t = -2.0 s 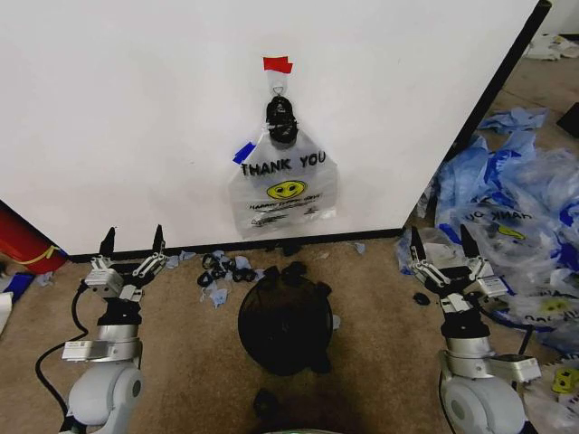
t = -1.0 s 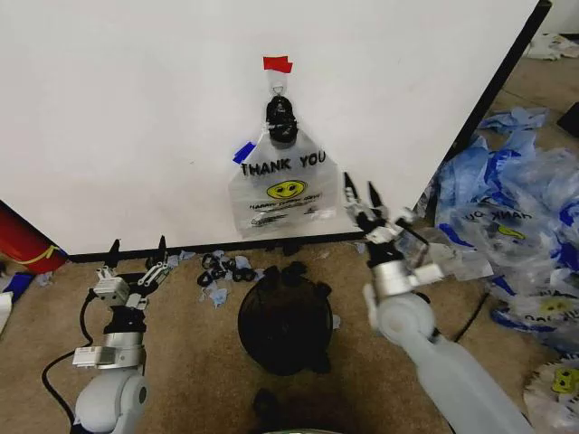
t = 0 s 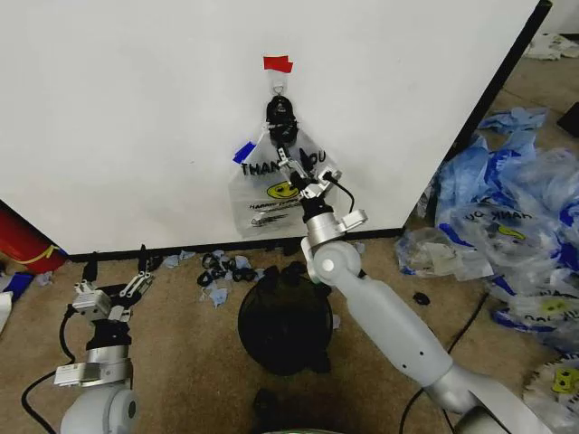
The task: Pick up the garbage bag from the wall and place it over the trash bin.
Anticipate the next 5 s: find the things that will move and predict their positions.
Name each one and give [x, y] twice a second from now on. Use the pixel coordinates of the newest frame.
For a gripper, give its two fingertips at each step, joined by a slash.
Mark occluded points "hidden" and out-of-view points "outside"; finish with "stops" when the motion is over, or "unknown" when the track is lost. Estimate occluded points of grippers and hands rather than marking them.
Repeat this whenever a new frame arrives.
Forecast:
robot's left gripper: [95, 252]/[140, 246] [88, 256]/[134, 248] [92, 258]/[137, 250] [97, 260]/[141, 252] [100, 262]/[144, 254] [100, 266]/[144, 258] [104, 266]/[147, 257] [107, 267]/[150, 258] [112, 268]/[153, 259] stops
robot's right gripper: [301, 147]/[282, 137] [288, 144]/[269, 133] [285, 137]/[266, 125] [284, 134]/[265, 122] [283, 132]/[269, 123] [281, 125]/[276, 122] [282, 128]/[281, 127] [280, 133]/[280, 133] [286, 146]/[286, 146] [292, 161]/[292, 161] [296, 174]/[296, 174]

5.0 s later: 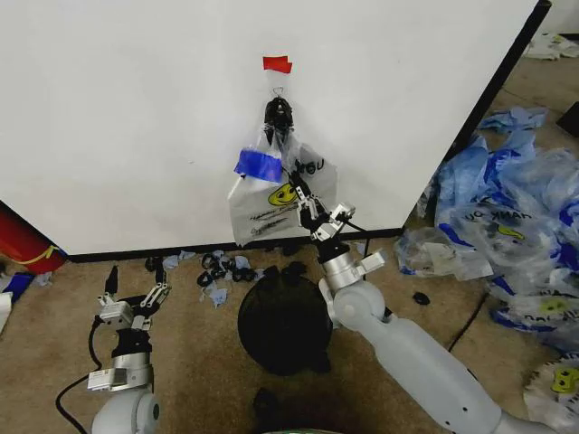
translucent smiley garbage bag with blue handles: [282, 192] [286, 202] [304, 201] [305, 201] [306, 201] [307, 203] [309, 205] [312, 208] [314, 212] [316, 217] [316, 217]
robot's right gripper: [296, 174]/[296, 174] [299, 200]/[299, 200] [303, 220]/[303, 220] [307, 234]/[307, 234] [319, 251]/[319, 251] [330, 265]/[330, 265] [333, 281]/[333, 281] [338, 300]/[338, 301] [344, 319]/[344, 319] [351, 330]/[351, 330] [351, 340]/[351, 340]

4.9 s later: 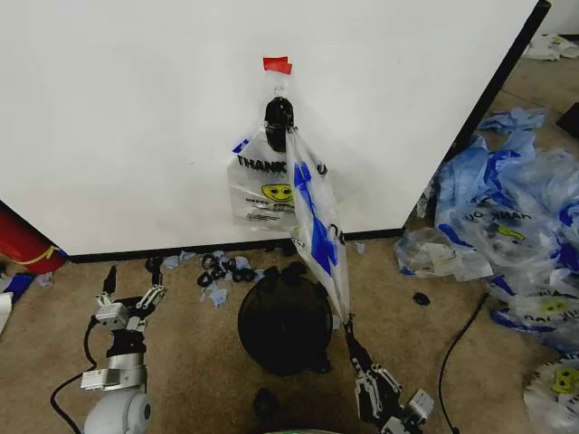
translucent smiley garbage bag with blue handles: [318, 219] [311, 209] [301, 204] [291, 200] [283, 197] stops
robot's left gripper: [114, 267]/[154, 261] [116, 266]/[156, 260] [121, 256]/[162, 251] [199, 236]/[231, 233] [226, 229]/[252, 224] [254, 217]/[281, 215] [258, 209]/[285, 209] [239, 211]/[267, 211] [249, 209]/[277, 210] [255, 205]/[278, 205] [262, 202]/[270, 203]
robot's right gripper: [351, 339]/[351, 339] [345, 313]/[345, 313] [332, 273]/[332, 273] [320, 260]/[319, 260] [310, 270]/[309, 270] [311, 275]/[311, 275] [318, 274]/[318, 274] stops

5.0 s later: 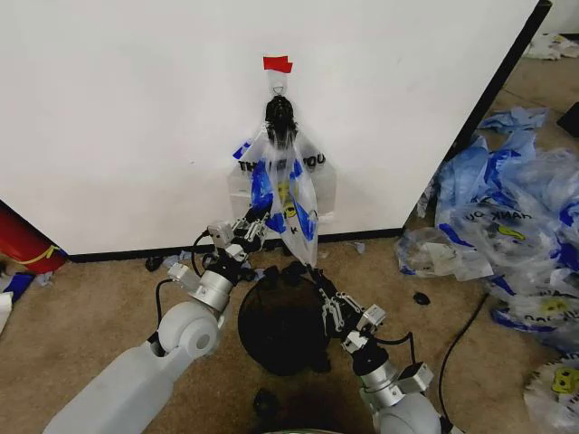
translucent smiley garbage bag with blue handles: [286, 196] [284, 196] [272, 198] [257, 203] [254, 204] [256, 204] [256, 204] [253, 203] [252, 204] [253, 205] [260, 203]
robot's left gripper: [262, 202]/[270, 203] [264, 204]/[264, 204] [237, 201]/[237, 201] [218, 201]/[218, 201] [226, 206]/[226, 206] [224, 208]/[225, 208] [224, 207]/[225, 207] [220, 209]/[220, 208] [216, 209]/[216, 209] [216, 210]/[217, 210] [212, 207]/[212, 206]
robot's right gripper: [318, 274]/[318, 274] [320, 277]/[319, 278] [323, 279]/[322, 279] [325, 281]/[324, 281] [345, 237]/[325, 247] [323, 205]/[288, 221] [287, 199]/[256, 219] [273, 204]/[250, 218] [265, 209]/[255, 215] [265, 214]/[265, 214] [290, 205]/[289, 205]

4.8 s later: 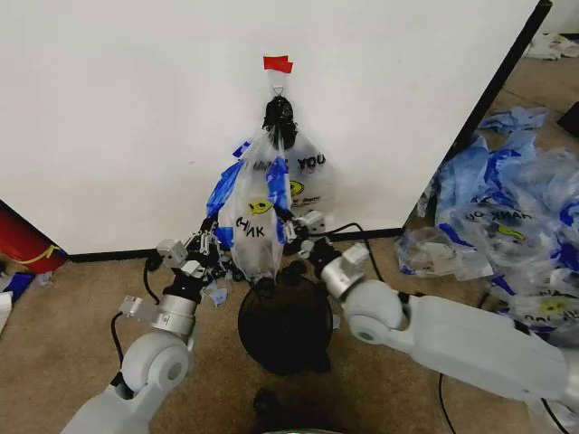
translucent smiley garbage bag with blue handles: [254, 205] [268, 199] [278, 202] [284, 210] [283, 219] [282, 235] [282, 249] [278, 266] [276, 276] [275, 285] [277, 292]
robot's left gripper: [215, 209]/[215, 209] [208, 206]/[208, 206] [199, 205]/[199, 205] [201, 220]/[201, 220] [200, 232]/[200, 232] [197, 232]/[197, 232] [194, 233]/[195, 233] [198, 249]/[198, 249] [195, 259]/[195, 259] [196, 267]/[196, 267] [202, 274]/[203, 274]
robot's right gripper: [275, 206]/[275, 206] [316, 201]/[316, 201] [358, 203]/[358, 203] [366, 228]/[366, 228] [365, 240]/[365, 241] [368, 238]/[368, 238] [365, 233]/[365, 233] [356, 264]/[356, 264] [331, 286]/[331, 286] [324, 300]/[323, 300] [349, 295]/[349, 295]

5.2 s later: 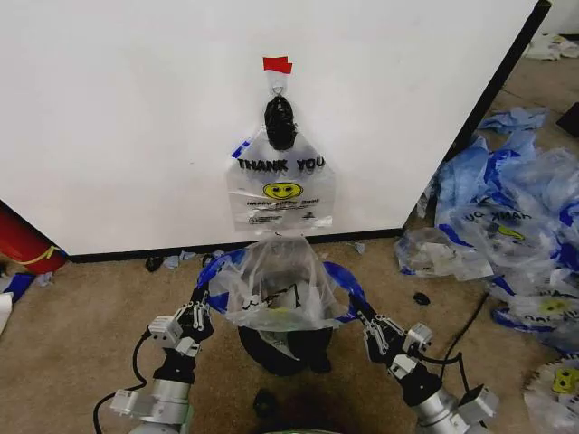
translucent smiley garbage bag with blue handles: [280, 293] [280, 296] [282, 299] [284, 303] [287, 308] [289, 317] [290, 325] [289, 327] [288, 324] [286, 322] [284, 319]
robot's left gripper: [205, 277]/[205, 277] [207, 278]/[207, 278] [208, 285]/[208, 285] [215, 289]/[215, 289] [217, 306]/[217, 306] [224, 323]/[224, 323] [228, 337]/[228, 337] [226, 341]/[226, 341] [228, 335]/[228, 335] [219, 330]/[219, 330] [216, 327]/[216, 327]
robot's right gripper: [354, 296]/[354, 296] [349, 303]/[349, 303] [356, 313]/[356, 313] [355, 315]/[355, 315] [358, 325]/[358, 325] [362, 340]/[362, 340] [359, 344]/[358, 344] [355, 345]/[354, 345] [353, 342]/[353, 342] [352, 337]/[352, 337] [351, 336]/[351, 336]

